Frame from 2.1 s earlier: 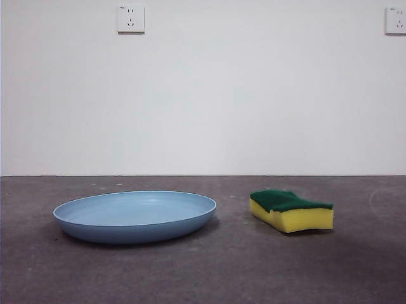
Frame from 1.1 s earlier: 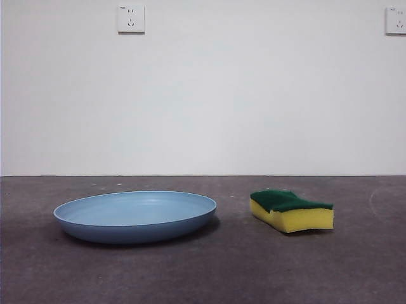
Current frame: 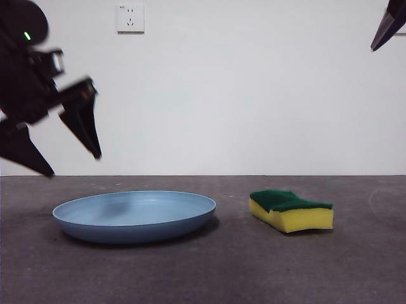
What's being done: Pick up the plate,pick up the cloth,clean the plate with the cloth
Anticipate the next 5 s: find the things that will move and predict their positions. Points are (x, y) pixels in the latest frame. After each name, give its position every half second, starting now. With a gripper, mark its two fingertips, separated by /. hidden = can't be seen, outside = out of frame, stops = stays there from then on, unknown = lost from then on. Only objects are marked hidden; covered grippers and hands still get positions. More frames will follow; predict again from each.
blue plate: (134, 217) (137, 217) (138, 180) (126, 116) (112, 73) (109, 76) (130, 91) (177, 109) (194, 101) (191, 103) (209, 83)
yellow and green sponge: (291, 211) (291, 211) (291, 211) (291, 212) (292, 213) (292, 214) (260, 159) (201, 73) (190, 108) (235, 109) (186, 88)
left gripper: (52, 175)/(99, 158) (73, 217)/(97, 211) (84, 171)/(90, 169) (70, 102)/(76, 100) (55, 61)/(62, 58) (52, 63)/(58, 61) (72, 76)/(78, 74) (115, 90)/(122, 88) (132, 76)/(139, 74) (129, 79)/(135, 77) (148, 62)/(154, 60)
right gripper: (372, 50)/(405, 76) (372, 50)/(405, 76) (328, 59)/(372, 85) (288, 135)/(337, 147) (276, 210)/(317, 205) (284, 210)/(302, 206) (259, 153)/(269, 152) (206, 64)/(216, 65) (195, 98)/(204, 98) (234, 105)/(242, 103) (188, 85)/(197, 83)

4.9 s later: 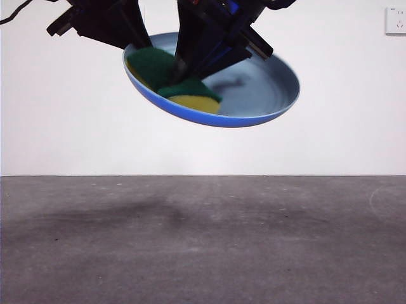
blue plate: (211, 80) (201, 97) (205, 92) (161, 127) (133, 186) (131, 216) stops
yellow and green sponge: (173, 84) (238, 105) (223, 106) (260, 86) (276, 23) (282, 54) (275, 165) (285, 211) stops
left gripper: (150, 60)/(156, 57) (138, 72)/(144, 71) (140, 70)/(146, 69) (104, 100)/(110, 100) (78, 156)/(91, 157) (66, 142)/(101, 139) (67, 41)/(117, 24) outside outside outside outside
right gripper: (175, 80)/(185, 79) (236, 102)/(244, 100) (224, 100)/(232, 98) (260, 82)/(269, 80) (274, 24)/(284, 23) outside (267, 160)/(286, 159) (259, 192)/(312, 194) (284, 91)/(315, 98) outside outside

